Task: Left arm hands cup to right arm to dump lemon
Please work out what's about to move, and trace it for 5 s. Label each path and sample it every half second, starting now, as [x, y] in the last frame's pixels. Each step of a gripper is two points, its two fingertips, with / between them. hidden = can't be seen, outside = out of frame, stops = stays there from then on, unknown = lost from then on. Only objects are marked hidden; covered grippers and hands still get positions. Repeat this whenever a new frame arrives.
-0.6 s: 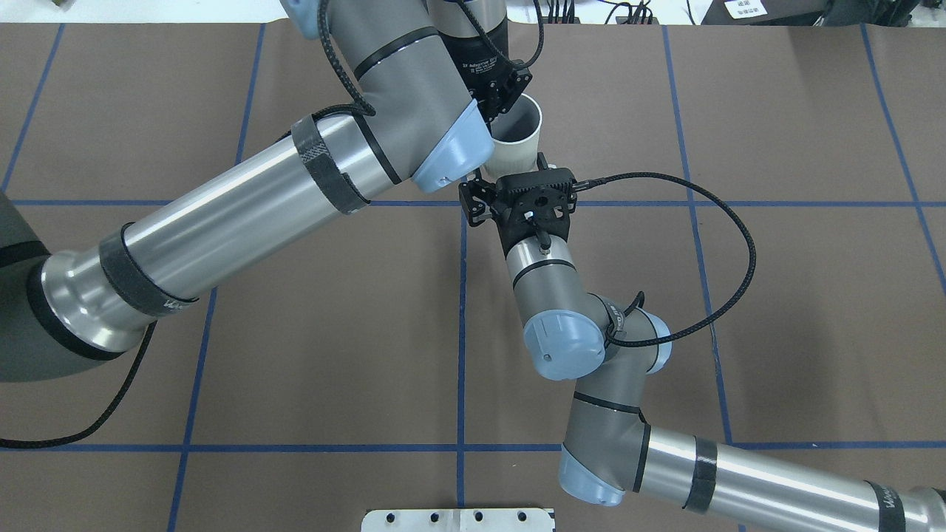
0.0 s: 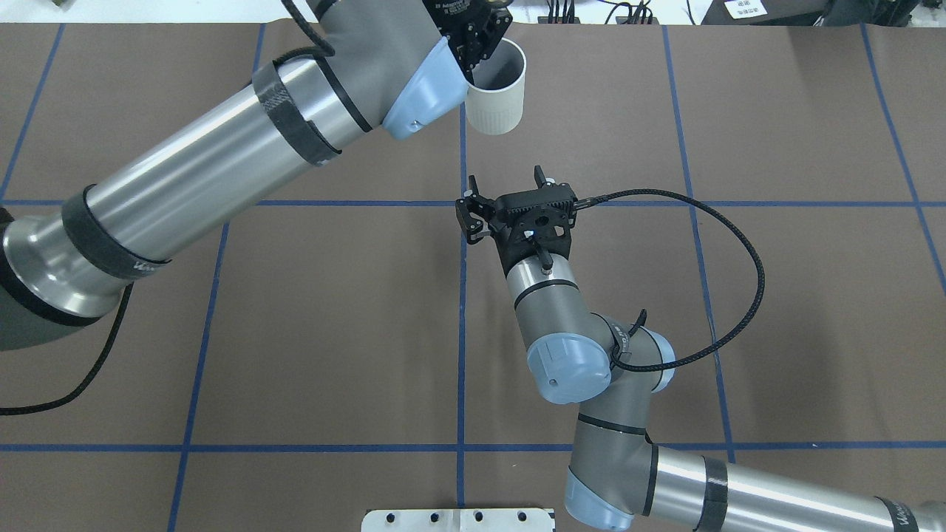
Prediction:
white mug: [495, 87] [381, 113] [267, 139] [159, 168] [89, 213] [76, 221] [63, 239] [60, 255] [73, 267] [80, 273] [80, 273]
robot's left gripper: [463, 89]/[466, 88] [375, 72]/[378, 71] [243, 106]/[245, 105] [124, 167]/[126, 167] [54, 209]/[57, 209] [41, 216]/[44, 217] [21, 238]/[23, 239] [28, 255]/[31, 255] [45, 265]/[48, 266] [28, 255]/[69, 260] outside/[12, 214]
robot's right gripper: [473, 179]/[532, 171] [487, 172]/[546, 160] [556, 147]/[611, 134] [689, 136]/[741, 120] [842, 153]/[893, 132] outside outside outside outside outside outside

